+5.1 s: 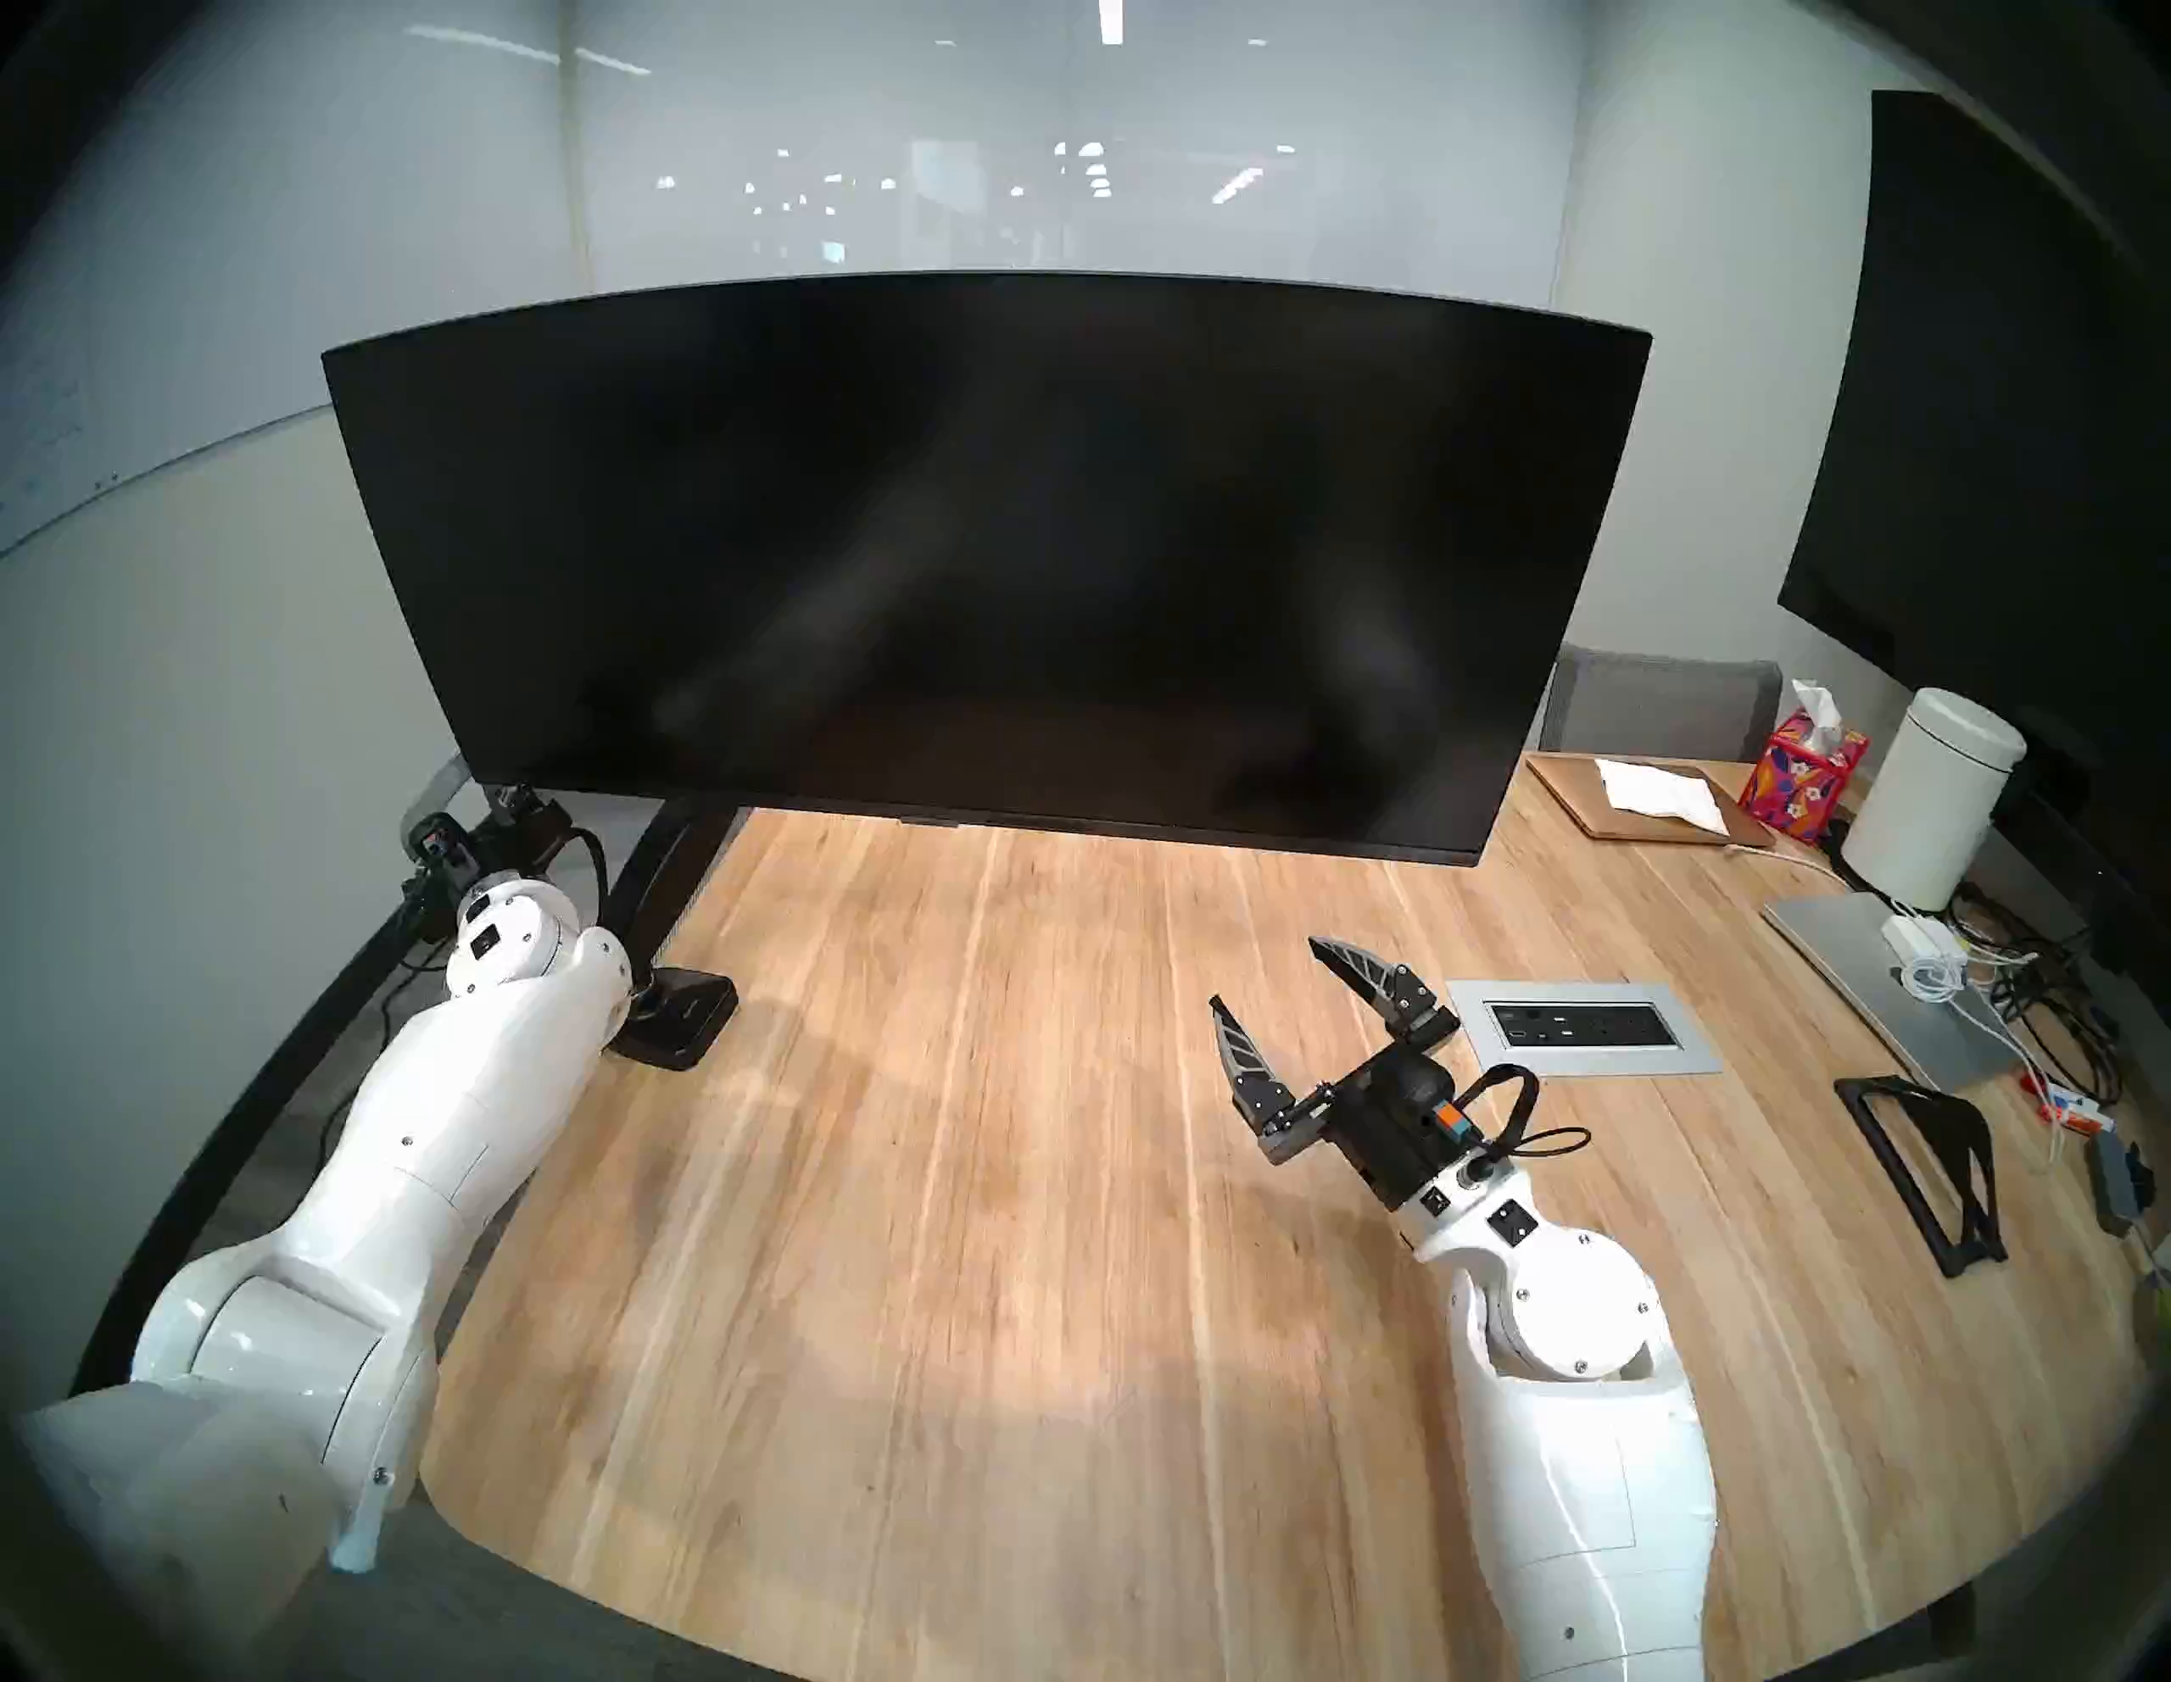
robot's left gripper: (427, 838)/(489, 783) (423, 833)/(485, 778) (420, 828)/(481, 772) (421, 828)/(483, 772) (422, 831)/(484, 775) (422, 835)/(483, 777) (383, 798)/(441, 729) (338, 874)/(396, 787) (322, 869)/(402, 782) (362, 882)/(465, 811) (433, 882)/(551, 828)

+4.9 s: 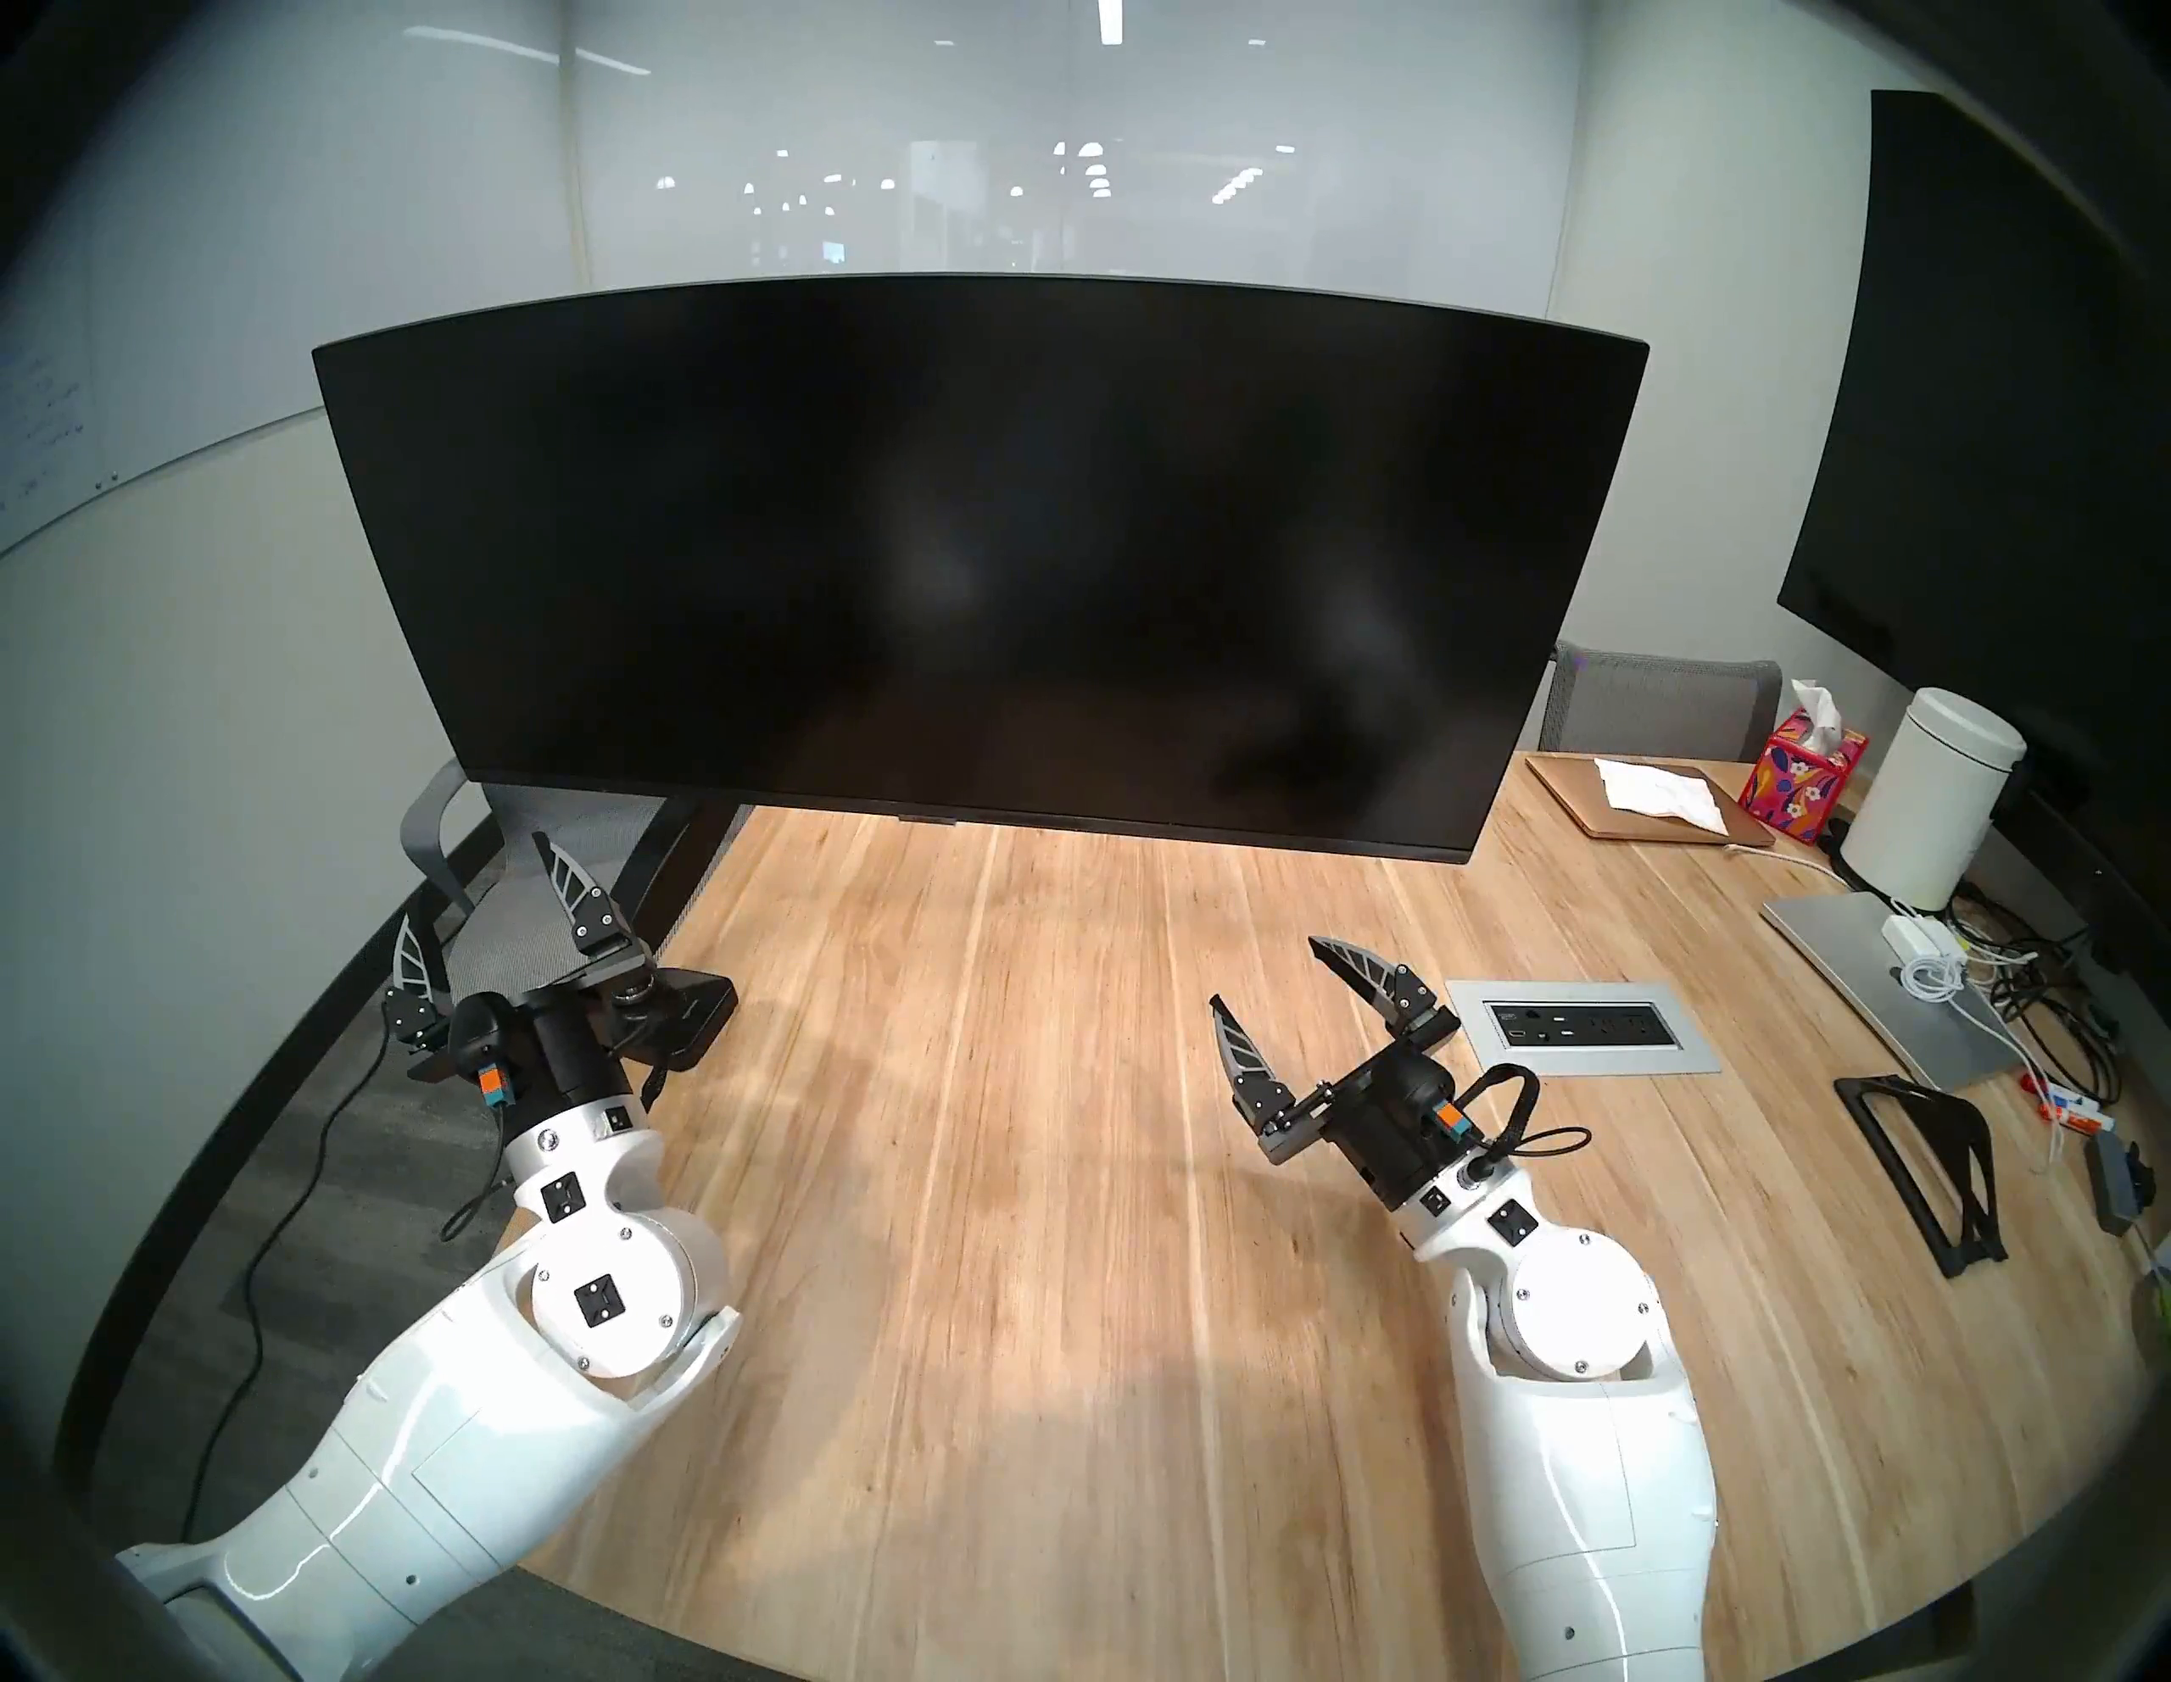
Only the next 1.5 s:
robot's left gripper: (421, 890)/(536, 834) (469, 878)/(591, 825) (531, 902)/(660, 854) (526, 903)/(656, 854)

